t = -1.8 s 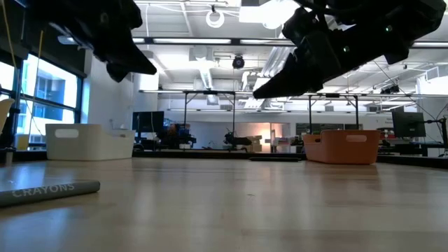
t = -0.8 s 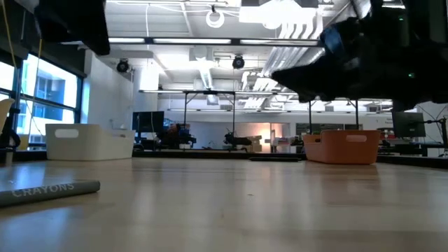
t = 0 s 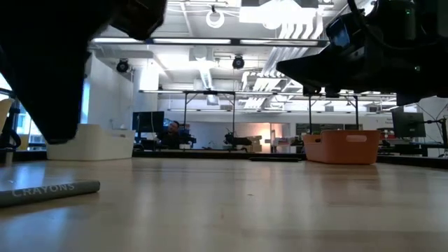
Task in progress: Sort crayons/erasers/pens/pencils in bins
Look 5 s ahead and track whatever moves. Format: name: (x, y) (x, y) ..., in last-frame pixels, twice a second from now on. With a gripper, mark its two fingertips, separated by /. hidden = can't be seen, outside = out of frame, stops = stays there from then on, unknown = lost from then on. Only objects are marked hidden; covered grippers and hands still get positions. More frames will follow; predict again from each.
gray crayon: (36, 194) (36, 194) (36, 193) (87, 150) (138, 102) (190, 72) (208, 56) (211, 46) (214, 39) (226, 32) (238, 25)
robot's left gripper: (79, 145)/(87, 142) (79, 195)/(87, 198) (82, 201)/(83, 203) (137, 159)/(137, 159) (162, 93)/(162, 93) (208, 73)/(208, 73) (216, 49)/(216, 49) (216, 37)/(216, 37) (222, 28)/(222, 27) (222, 32)/(221, 28) (216, 27)/(212, 17)
robot's right gripper: (276, 66)/(276, 66) (276, 66)/(276, 66) (276, 67)/(276, 67) (276, 67)/(276, 67) (276, 68)/(276, 68) (273, 77)/(273, 77) (230, 28)/(229, 36) (216, 15)/(216, 34) (213, 13)/(214, 23) (213, 15)/(213, 16) (225, 3)/(225, 5)

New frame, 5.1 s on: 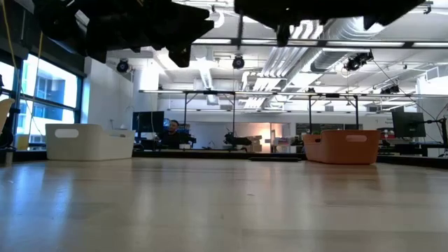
gray crayon: (241, 24) (303, 84) hidden hidden hidden hidden hidden hidden hidden hidden hidden
black pen: (274, 160) (274, 160) (274, 160) (274, 160) (274, 160) (274, 160) (274, 160) (275, 160) (274, 157) (258, 142) (223, 121)
robot's left gripper: (215, 24)/(211, 16) (202, 38)/(202, 38) (187, 40)/(187, 40) (188, 39)/(188, 39) (188, 34)/(188, 34) (187, 34)/(187, 34) (186, 36)/(186, 36) (186, 36)/(186, 36) (187, 34)/(187, 34) (173, 38)/(173, 38) (168, 44)/(168, 44)
robot's right gripper: (233, 5)/(233, 6) (294, 74)/(295, 75) (327, 129)/(328, 129) (333, 149)/(336, 149) (295, 111)/(300, 111) (281, 147)/(282, 146) (275, 159)/(277, 158) (276, 162)/(277, 162) (277, 162)/(278, 162) (261, 143)/(261, 143) (222, 130)/(223, 130)

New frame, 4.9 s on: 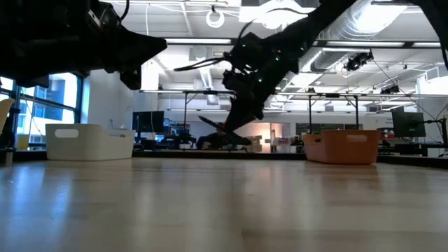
black pen: (221, 129) (230, 88) (238, 48) (242, 30) (242, 27) (230, 20) hidden hidden hidden hidden hidden
robot's left gripper: (168, 44)/(168, 44) (175, 38)/(175, 38) (221, 25)/(220, 17) (236, 6)/outside outside outside outside (26, 9)/(26, 7) outside outside (33, 36)/(30, 33)
robot's right gripper: (226, 131)/(227, 131) (231, 89)/(232, 91) (238, 28)/(238, 31) (240, 20)/(239, 22) (240, 18)/(240, 21) (244, 24)/(242, 37) (281, 55)/(279, 61) (290, 76)/(289, 76) (290, 76)/(290, 76) stops

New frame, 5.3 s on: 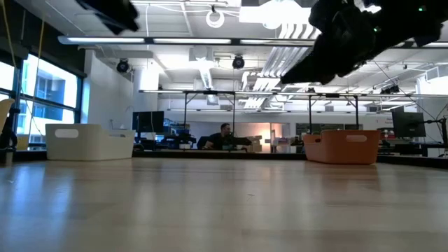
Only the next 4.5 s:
robot's left gripper: (130, 31)/(130, 31) (187, 31)/(187, 31) (160, 32)/(160, 32) (139, 37)/(139, 37) (122, 43)/(122, 43) (124, 69)/(124, 69) stops
robot's right gripper: (283, 83)/(283, 83) (265, 46)/(265, 46) (300, 51)/(300, 51) (341, 47)/(341, 47) (343, 54)/(343, 54) (340, 74)/(340, 74) (340, 82)/(340, 82) stops

